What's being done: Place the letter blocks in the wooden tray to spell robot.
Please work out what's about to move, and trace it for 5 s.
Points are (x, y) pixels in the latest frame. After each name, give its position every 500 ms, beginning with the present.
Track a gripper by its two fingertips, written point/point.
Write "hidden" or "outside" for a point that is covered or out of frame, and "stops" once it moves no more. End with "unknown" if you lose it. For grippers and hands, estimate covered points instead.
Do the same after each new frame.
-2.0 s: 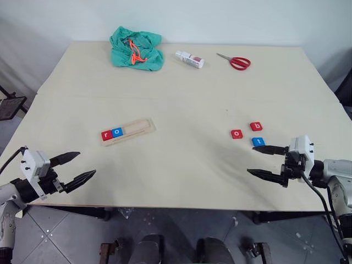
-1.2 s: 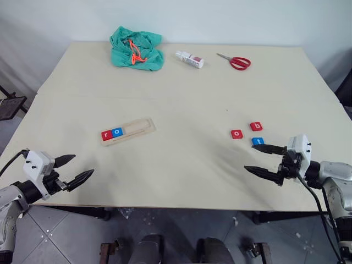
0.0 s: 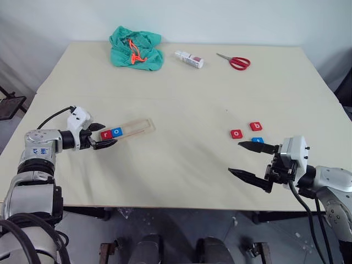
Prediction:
wooden tray: (128, 131) (127, 132) (127, 132) (129, 131) (160, 143) (191, 155) (215, 167) (220, 175) stops
red letter r block: (107, 135) (106, 135) (106, 136) (109, 136) (138, 146) (167, 155) (189, 164) (197, 170) stops
blue letter o block: (117, 133) (116, 133) (117, 133) (119, 133) (149, 144) (178, 154) (201, 163) (208, 171) stops
left gripper: (106, 127)/(118, 140) (105, 126)/(117, 140) (103, 132)/(113, 147) (106, 132)/(115, 146) (136, 140)/(142, 157) (166, 148)/(170, 168) (188, 156)/(191, 177) (195, 162)/(198, 183) (191, 160)/(194, 183) (177, 152)/(179, 176) (168, 142)/(169, 169)
right gripper: (238, 144)/(228, 168) (239, 143)/(228, 168) (239, 142)/(228, 167) (239, 139)/(228, 164) (241, 146)/(233, 172) (244, 154)/(239, 180) (253, 160)/(250, 187) (261, 156)/(256, 183) (262, 153)/(256, 179) (269, 154)/(258, 175) (279, 156)/(262, 172)

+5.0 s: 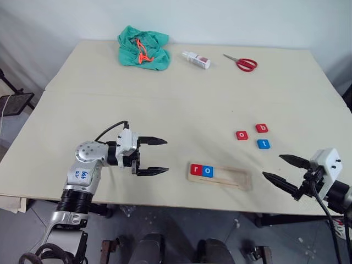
red letter b block: (262, 128) (261, 128) (261, 128) (256, 126) (255, 126) (256, 127) (260, 128) (256, 145) (261, 169) (264, 173) (264, 173)
left gripper: (168, 142)/(169, 169) (168, 146)/(169, 173) (169, 148)/(170, 175) (170, 150)/(171, 179) (170, 153)/(172, 183) (169, 153)/(172, 183) (170, 153)/(172, 182) (171, 153)/(171, 182) (168, 151)/(168, 179) stops
right gripper: (279, 156)/(262, 172) (282, 156)/(262, 168) (284, 154)/(262, 165) (278, 134)/(255, 142) (265, 118)/(245, 128) (262, 116)/(245, 124) (263, 122)/(250, 126) (262, 139)/(248, 143) (269, 161)/(251, 164) (279, 161)/(253, 164) (275, 160)/(260, 178)

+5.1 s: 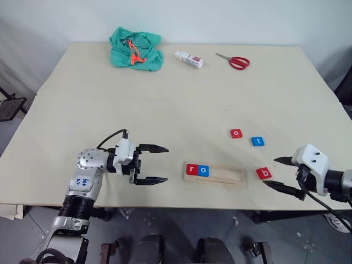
red letter b block: (263, 173) (266, 174) (262, 171) (236, 164) (221, 167) (219, 170) (220, 173) (220, 173) (218, 173) stops
left gripper: (169, 151)/(168, 179) (163, 157)/(163, 186) (161, 156)/(162, 185) (163, 153)/(163, 182) (164, 151)/(165, 180) (164, 150)/(166, 178) (164, 149)/(166, 177) stops
right gripper: (273, 160)/(262, 181) (265, 160)/(266, 185) (261, 165)/(262, 178) (236, 159)/(236, 171) (222, 161)/(221, 174) (220, 163)/(219, 177) (223, 162)/(221, 183) (232, 165)/(229, 178) (227, 170)/(226, 172) (239, 158)/(232, 164) (264, 145)/(247, 156)

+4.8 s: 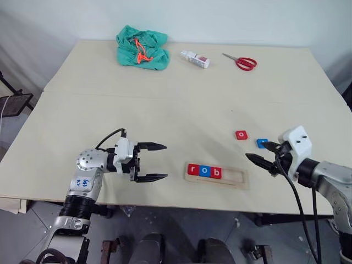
red letter o block: (241, 135) (241, 135) (240, 135) (239, 134) (237, 135) (241, 136) (257, 159) (262, 172) stops
right gripper: (261, 143)/(245, 154) (268, 148)/(249, 158) (268, 144)/(246, 153) (251, 130)/(230, 136) (243, 129)/(225, 134) (246, 130)/(231, 134) (262, 154)/(247, 156) (273, 164)/(256, 169) (283, 164)/(265, 175) (291, 163)/(273, 180) (279, 162)/(265, 181)

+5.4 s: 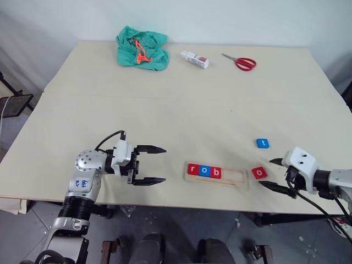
red letter o block: (260, 173) (257, 172) (255, 171) (248, 169) (236, 172) (230, 173) (227, 173) stops
left gripper: (167, 151)/(166, 179) (166, 151)/(166, 179) (166, 151)/(166, 179) (165, 151)/(165, 179) (164, 155)/(162, 183) (163, 156)/(161, 184) (162, 156)/(160, 183) (162, 155)/(161, 182) (163, 154)/(162, 182) stops
right gripper: (269, 161)/(259, 182) (263, 162)/(257, 180) (260, 165)/(256, 179) (252, 164)/(249, 176) (239, 166)/(237, 178) (233, 166)/(231, 181) (230, 163)/(228, 186) (229, 164)/(228, 177) (228, 164)/(228, 167) (240, 160)/(240, 162) (273, 150)/(257, 156)

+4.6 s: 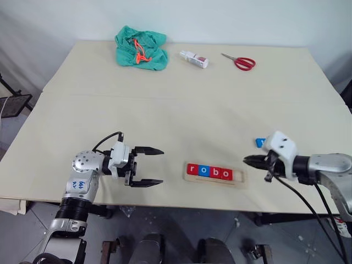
blue letter t block: (262, 143) (261, 143) (262, 143) (260, 142) (258, 154) (260, 170) (259, 175) (259, 175) (260, 175) (261, 175) (255, 168)
right gripper: (244, 158)/(243, 161) (280, 148)/(261, 154) (273, 137)/(254, 143) (265, 137)/(250, 141) (265, 151)/(250, 154) (268, 167)/(253, 170) (268, 173)/(244, 177) (271, 164)/(257, 181) (267, 166)/(257, 181) (263, 168)/(257, 181) (255, 163)/(250, 174)

